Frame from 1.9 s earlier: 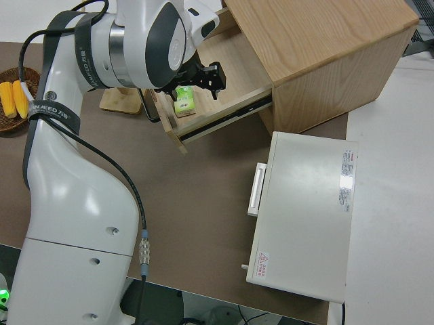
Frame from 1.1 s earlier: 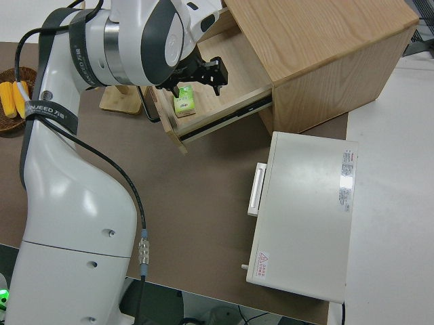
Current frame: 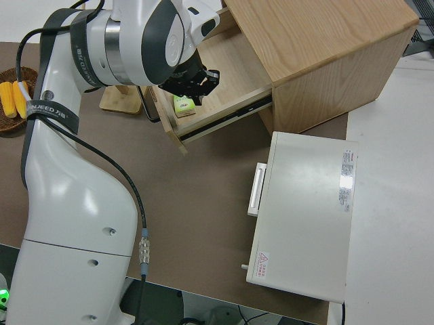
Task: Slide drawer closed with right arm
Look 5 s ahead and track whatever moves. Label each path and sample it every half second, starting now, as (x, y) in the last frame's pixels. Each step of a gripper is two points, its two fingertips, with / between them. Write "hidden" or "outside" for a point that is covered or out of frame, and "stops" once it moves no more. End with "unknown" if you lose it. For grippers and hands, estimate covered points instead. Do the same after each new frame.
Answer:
wooden drawer with black handle: (201, 79) (201, 79) (201, 79) (201, 79) (201, 79) (201, 79) (201, 79) (201, 79) (201, 79) (205, 77) (211, 74)
small green carton: (184, 101) (184, 101) (184, 101) (184, 101) (184, 101) (184, 101) (184, 101) (184, 101) (184, 101) (188, 99) (196, 95)
black robot gripper: (196, 104)/(199, 104) (185, 104)/(188, 104) (174, 103)/(177, 103) (139, 106)/(142, 105) (104, 109)/(108, 106) (107, 117)/(110, 114) (119, 120)/(122, 117) (132, 121)/(135, 118) (135, 118)/(139, 115) (141, 112)/(145, 109) (150, 106)/(154, 103)

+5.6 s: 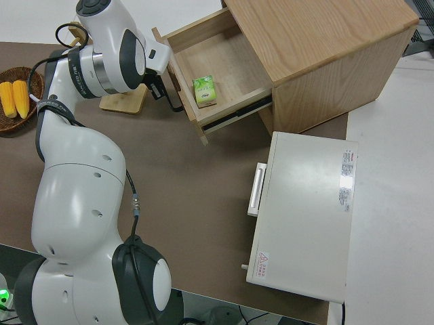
wooden drawer with black handle: (219, 70) (234, 63) (249, 56) (260, 52) (268, 48) (275, 45) (281, 42) stops
small green carton: (205, 91) (222, 83) (239, 76) (250, 71) hidden hidden hidden hidden hidden hidden hidden
black robot gripper: (161, 97)/(165, 95) (181, 94)/(185, 92) (201, 91)/(204, 88) (214, 91)/(217, 89) (224, 92)/(228, 89) (234, 92)/(238, 89) (242, 93)/(246, 89) (241, 93)/(245, 89) (224, 92)/(228, 89) (207, 95)/(211, 92) (191, 100)/(194, 99)

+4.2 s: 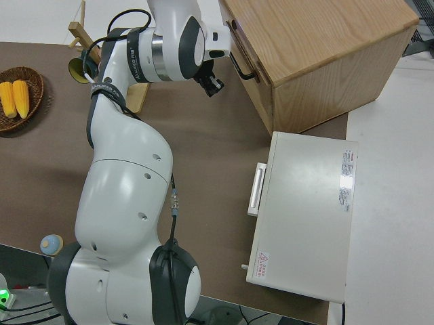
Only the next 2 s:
black robot gripper: (217, 92)/(221, 89) (201, 97)/(204, 95) (184, 102)/(188, 101) (174, 105)/(185, 105) (169, 106)/(191, 108)

